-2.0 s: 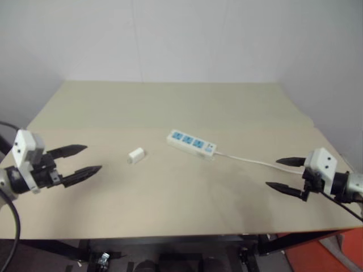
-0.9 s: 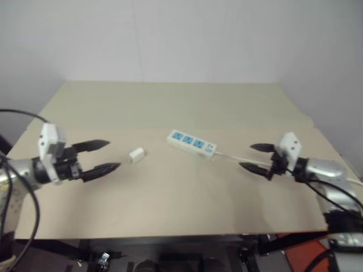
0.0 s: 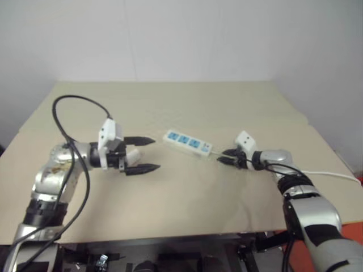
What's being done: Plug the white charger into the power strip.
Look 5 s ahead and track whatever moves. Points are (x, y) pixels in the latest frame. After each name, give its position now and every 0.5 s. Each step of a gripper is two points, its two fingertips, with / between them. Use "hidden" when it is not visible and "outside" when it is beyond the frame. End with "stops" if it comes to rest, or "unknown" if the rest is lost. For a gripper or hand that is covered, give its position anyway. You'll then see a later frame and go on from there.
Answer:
white power strip with blue sockets: (188, 144) (190, 153) (192, 161) (195, 161) (195, 161) (194, 162) (188, 172) (175, 180) (173, 180) stops
left gripper: (155, 141)/(161, 166) (153, 146)/(157, 170) (151, 150)/(155, 174) (150, 150)/(155, 173) (149, 150)/(154, 173) (149, 151)/(153, 174) (148, 131)/(155, 154) (136, 113)/(147, 129) (127, 135)/(143, 150) (126, 144)/(142, 156) (126, 152)/(140, 161)
right gripper: (222, 152)/(216, 159) (223, 165)/(220, 170) (223, 172)/(221, 180) (228, 165)/(218, 182) (216, 164)/(206, 178) (214, 164)/(203, 177) (210, 171)/(202, 188) (198, 171)/(196, 191) (195, 171)/(193, 191) stops

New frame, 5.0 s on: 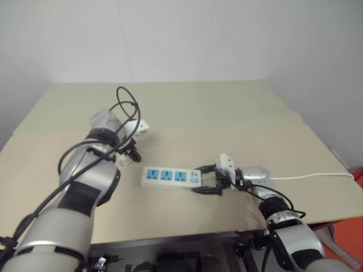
white charger: (126, 158) (127, 150) (144, 139) (164, 147) (174, 158) (179, 168) (181, 169) (183, 171) (182, 173) (180, 175) (178, 175)
left gripper: (126, 152)/(140, 161) (131, 146)/(141, 153) (151, 133)/(157, 139) (173, 136)/(173, 143) (184, 148)/(182, 155) (188, 160)/(187, 167) (190, 162)/(189, 169) (192, 164)/(191, 171) (191, 166)/(190, 173) (189, 167)/(188, 175) (186, 167)/(186, 176)

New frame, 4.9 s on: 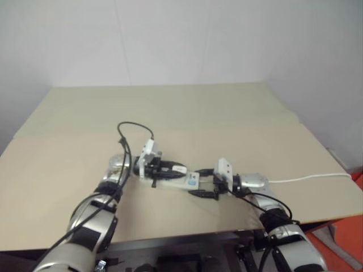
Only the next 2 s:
left gripper: (187, 167)/(186, 175) (184, 169)/(185, 178) (176, 168)/(177, 182) (174, 166)/(174, 185) (172, 163)/(171, 184)

